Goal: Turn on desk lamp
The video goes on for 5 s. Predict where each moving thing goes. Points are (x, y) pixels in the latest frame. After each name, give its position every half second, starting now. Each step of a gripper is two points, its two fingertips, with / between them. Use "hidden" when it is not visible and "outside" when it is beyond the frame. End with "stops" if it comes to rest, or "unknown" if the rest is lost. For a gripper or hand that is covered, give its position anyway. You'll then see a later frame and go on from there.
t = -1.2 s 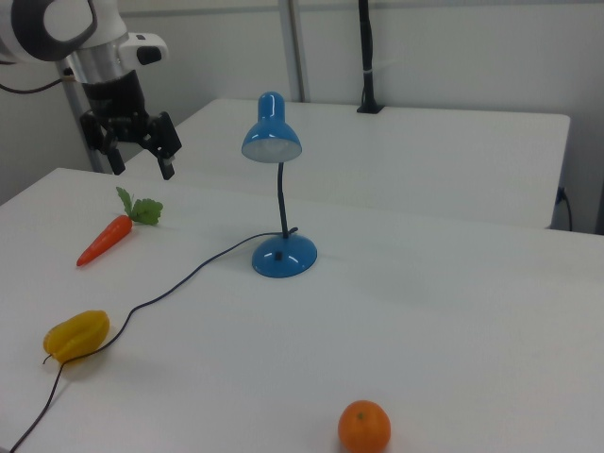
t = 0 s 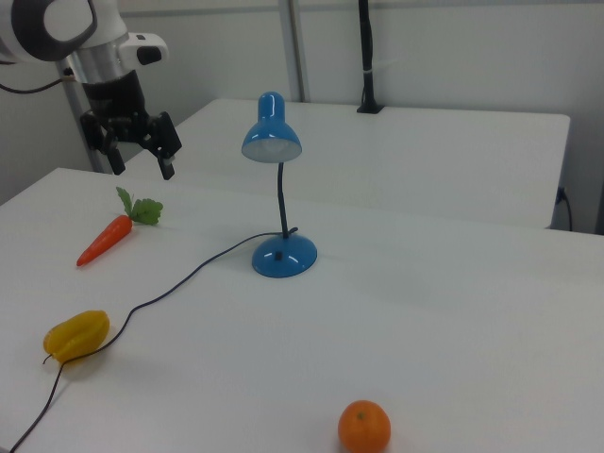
black two-finger robot gripper: (119, 173)/(168, 178) (124, 176)/(162, 180) (130, 178)/(157, 181) (140, 179)/(155, 180) (151, 181)/(155, 181) (183, 199)/(188, 199) (213, 216)/(218, 215) (238, 229)/(242, 228) (257, 239)/(262, 238) (267, 247)/(271, 245) (274, 252)/(278, 250)

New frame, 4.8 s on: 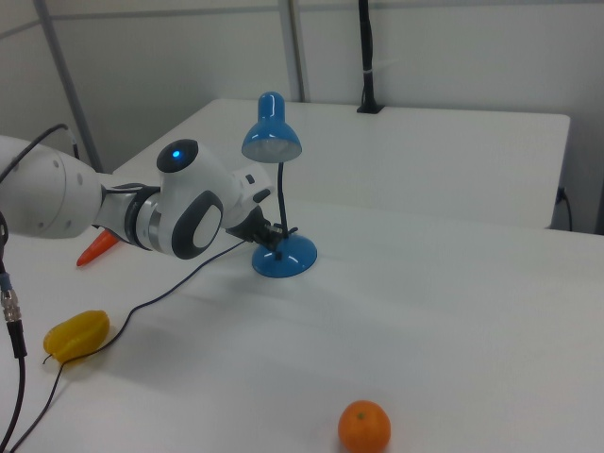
black two-finger robot gripper: (273, 251)/(277, 249) (275, 254)/(279, 252) (277, 257)/(281, 255) (277, 257)/(281, 255) (277, 251)/(281, 250) (269, 242)/(274, 241) (231, 246)/(245, 248) (196, 238)/(218, 242) (163, 212)/(195, 217) (131, 187)/(172, 192) (110, 171)/(158, 176)

